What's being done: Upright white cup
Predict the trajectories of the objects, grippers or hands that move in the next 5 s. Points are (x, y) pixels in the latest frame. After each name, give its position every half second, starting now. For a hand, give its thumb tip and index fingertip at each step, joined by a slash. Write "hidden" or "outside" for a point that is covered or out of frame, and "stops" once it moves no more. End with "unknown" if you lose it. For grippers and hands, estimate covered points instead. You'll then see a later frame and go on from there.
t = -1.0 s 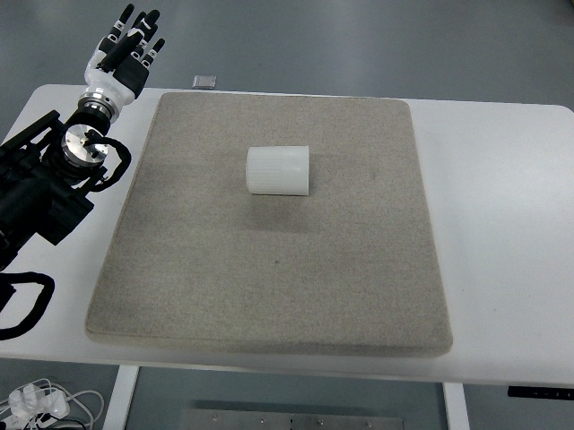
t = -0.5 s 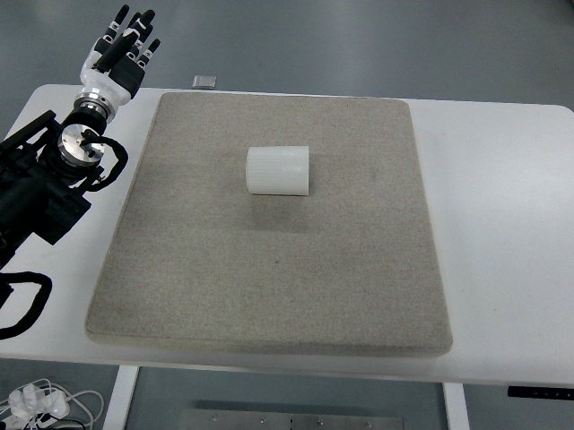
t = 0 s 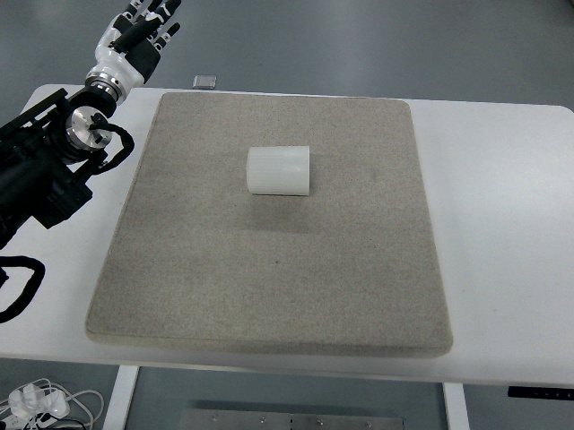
white cup: (278, 170) (278, 170) (278, 170) (278, 170) (278, 170) (278, 170) (278, 170) (277, 165) (294, 143) (298, 120) (273, 107)
black and white robot hand: (178, 0)/(149, 0) (248, 61)/(232, 10) (277, 132)/(297, 64) (277, 167)/(310, 107) (284, 183)/(319, 128) (286, 191)/(322, 140) (285, 194)/(321, 144) (284, 188)/(315, 146) (303, 165)/(329, 117) (305, 134)/(317, 81) (277, 116)/(277, 61)

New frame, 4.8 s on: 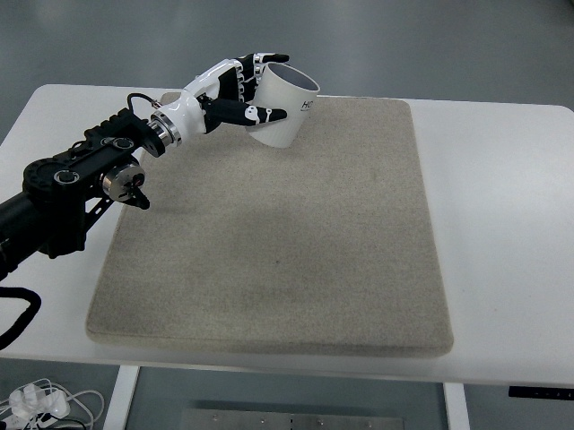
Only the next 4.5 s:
white cup: (283, 105) (256, 112) (254, 131) (261, 141) (267, 153) (264, 160) stops
black and white robot hand: (286, 114)/(288, 58) (259, 122)/(255, 66) (259, 141)/(251, 88) (267, 150)/(260, 98) (272, 157)/(259, 95) (255, 130)/(239, 61) (183, 51)/(152, 9) (121, 5)/(78, 0) (132, 12)/(100, 5) (147, 22)/(126, 9)

